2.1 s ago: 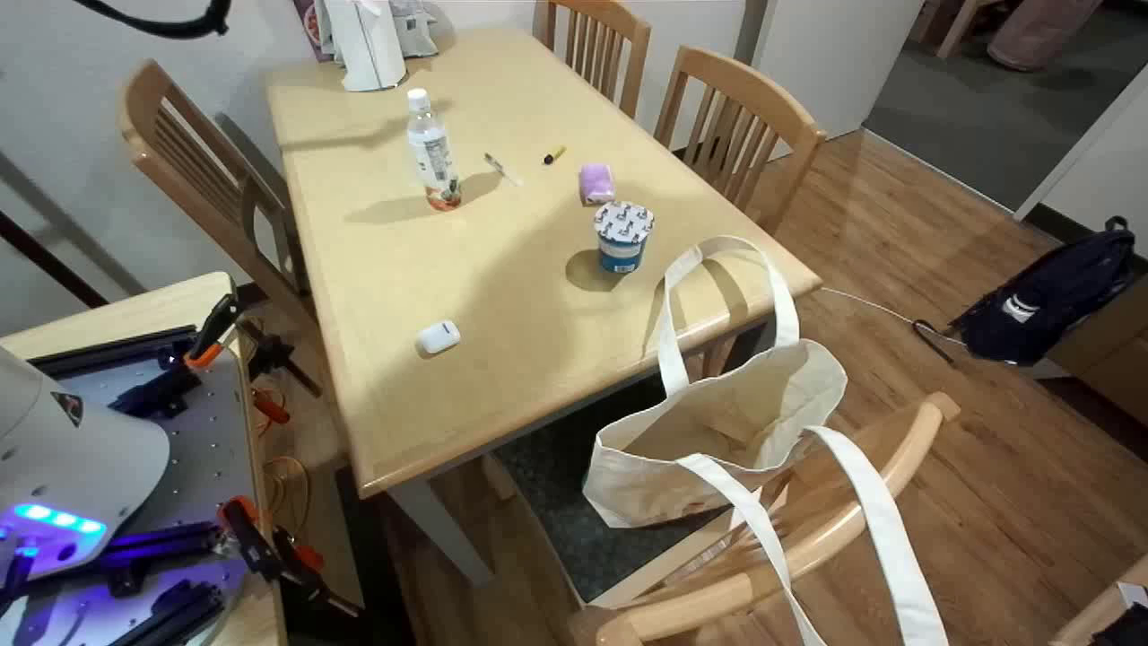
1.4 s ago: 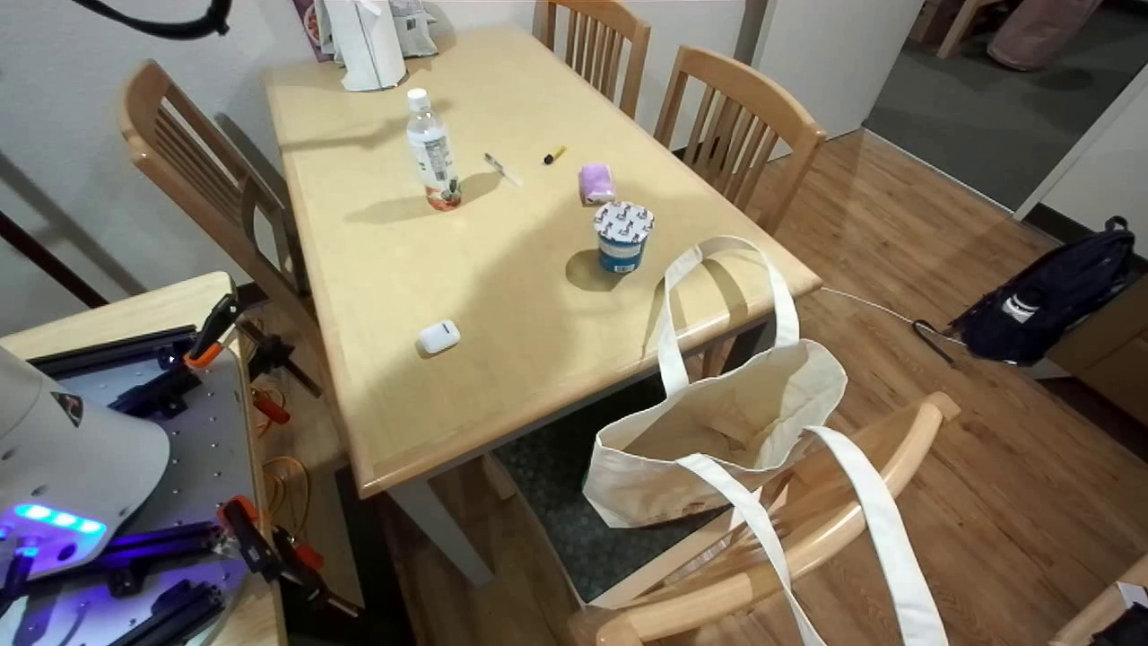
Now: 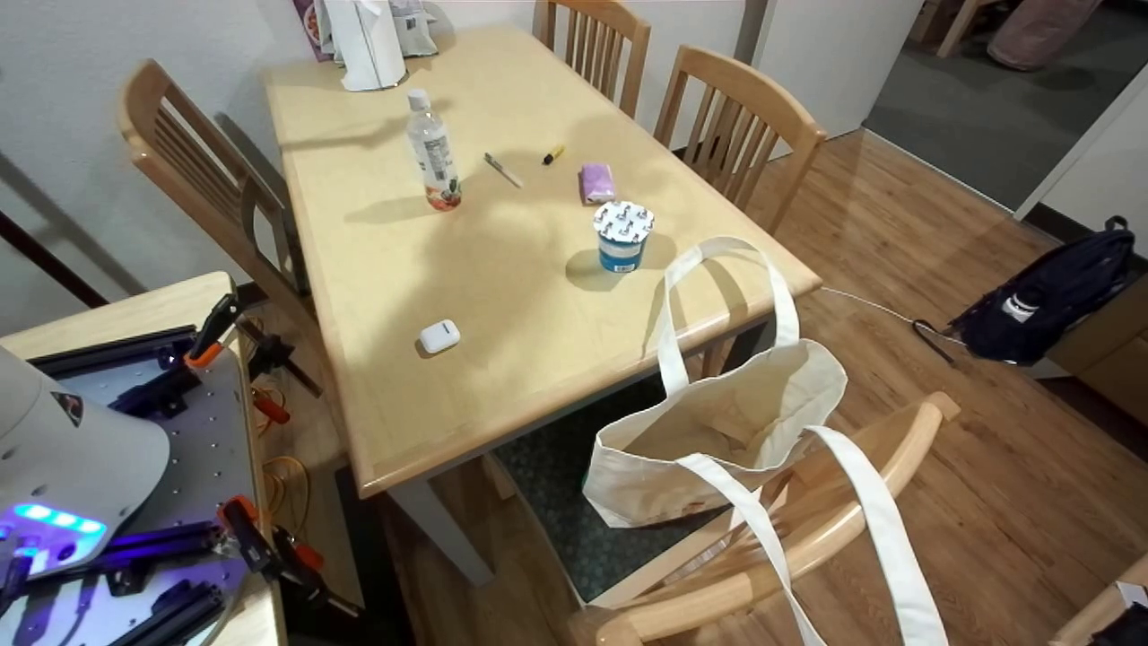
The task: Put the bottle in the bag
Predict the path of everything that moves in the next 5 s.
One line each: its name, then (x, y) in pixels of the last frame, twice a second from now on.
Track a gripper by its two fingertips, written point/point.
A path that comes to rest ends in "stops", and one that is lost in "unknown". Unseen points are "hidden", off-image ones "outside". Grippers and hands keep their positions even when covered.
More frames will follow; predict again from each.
gripper: outside outside outside outside outside (346, 10)/outside (368, 22)/outside (369, 30)/(372, 6) (381, 33)/(382, 10) (412, 62)/(412, 41) (426, 81)/(426, 61)

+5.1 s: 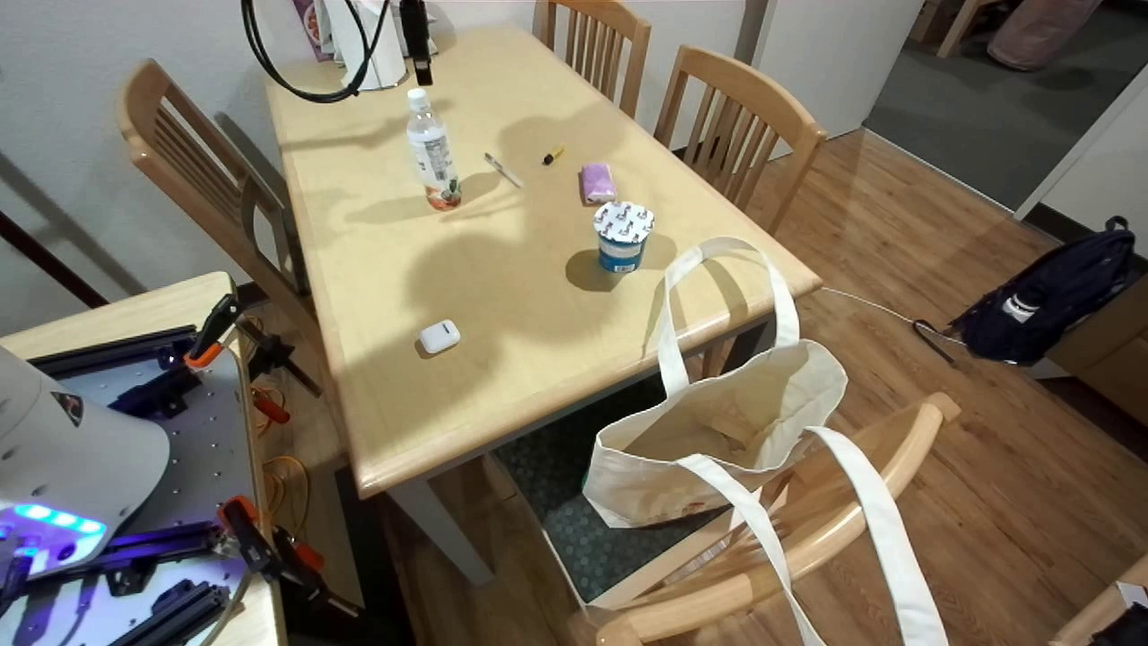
gripper: (425, 84)/(425, 65) (427, 90)/(418, 73) (438, 89)/(419, 72) (439, 105)/(422, 89) (430, 104)/(414, 87) (419, 103)/(402, 88) (413, 106)/(405, 98) (415, 105)/(403, 94) (424, 99)/(406, 80) (427, 104)/(416, 92) (427, 106)/(420, 98)

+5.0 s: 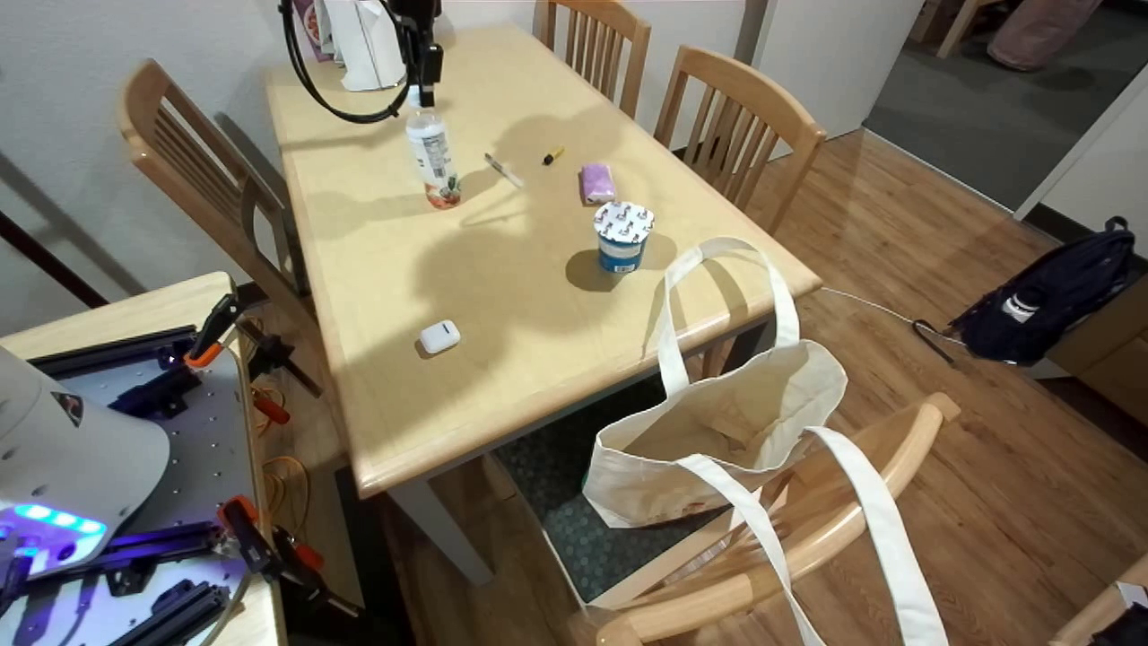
clear plastic bottle: (430, 154) (438, 145) (460, 140) (485, 135) (514, 132) (562, 138) (604, 139) (599, 108) (608, 106) (714, 150) (768, 219)
gripper: (427, 106)/(420, 98) (433, 97)/(427, 89) (447, 89)/(445, 77) (473, 83)/(476, 68) (510, 86)/(519, 69) (578, 88)/(593, 71) (582, 80)/(598, 63) (577, 52)/(589, 33) (585, 52)/(597, 32) (699, 87)/(707, 66) (767, 164)/(764, 145)

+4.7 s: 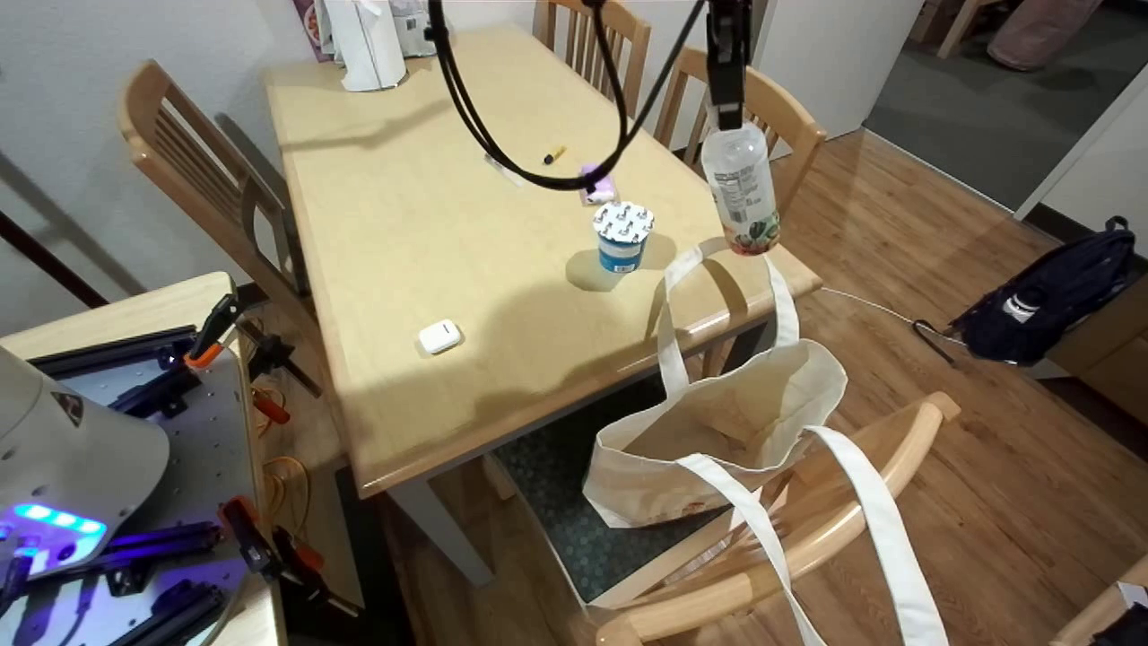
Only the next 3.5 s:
clear plastic bottle: (741, 183) (788, 251) (771, 319) hidden hidden hidden hidden hidden
gripper: (731, 127)/(733, 106) (791, 193)/(787, 174) (779, 265)/(775, 245) (742, 306)/(738, 287) (734, 323)/(729, 303) (758, 332)/(748, 289) (799, 249)/(786, 195) (801, 129)/(762, 87)

